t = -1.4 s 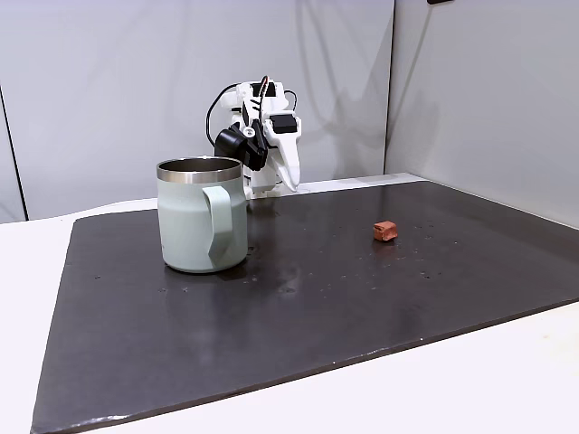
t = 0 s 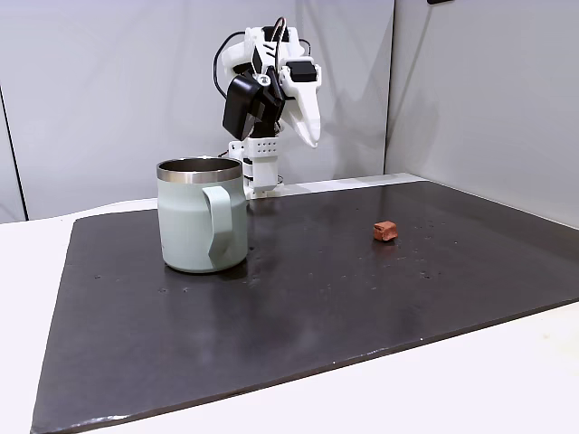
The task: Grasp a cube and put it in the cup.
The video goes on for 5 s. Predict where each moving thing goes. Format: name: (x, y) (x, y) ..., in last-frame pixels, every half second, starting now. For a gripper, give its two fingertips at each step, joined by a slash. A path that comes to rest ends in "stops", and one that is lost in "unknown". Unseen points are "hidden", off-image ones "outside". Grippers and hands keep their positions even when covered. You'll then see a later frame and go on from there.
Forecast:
small reddish-brown cube: (385, 231) (385, 231) (385, 231) (385, 231) (385, 231) (385, 231) (385, 231) (384, 231) (382, 231) (385, 219) (375, 157)
white robot gripper: (317, 144)/(314, 146) (348, 163)/(343, 161) (368, 180)/(364, 177) (379, 193)/(366, 188) (390, 205)/(368, 199) (397, 219)/(370, 211) (395, 238)/(368, 226) (391, 244)/(367, 232) (390, 241)/(373, 231) (394, 229)/(376, 219) (384, 164)/(367, 157)

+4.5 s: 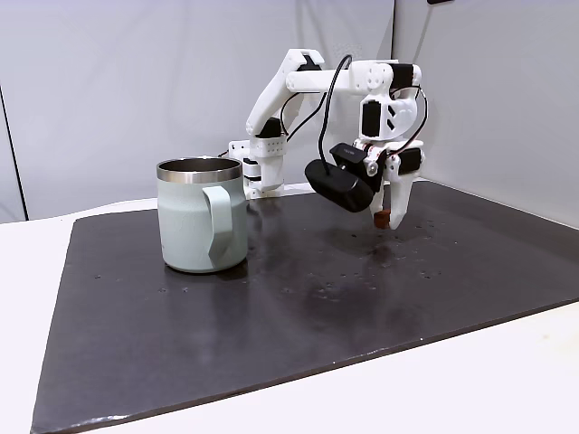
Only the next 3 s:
small reddish-brown cube: (385, 219) (375, 157) (353, 117) (259, 97) (199, 129) (190, 150) hidden
white robot gripper: (394, 229)/(376, 219) (384, 164)/(367, 157) (360, 120)/(346, 116) (257, 99)/(261, 96) (194, 134)/(204, 128) (184, 157)/(194, 150) (177, 153)/(193, 154)

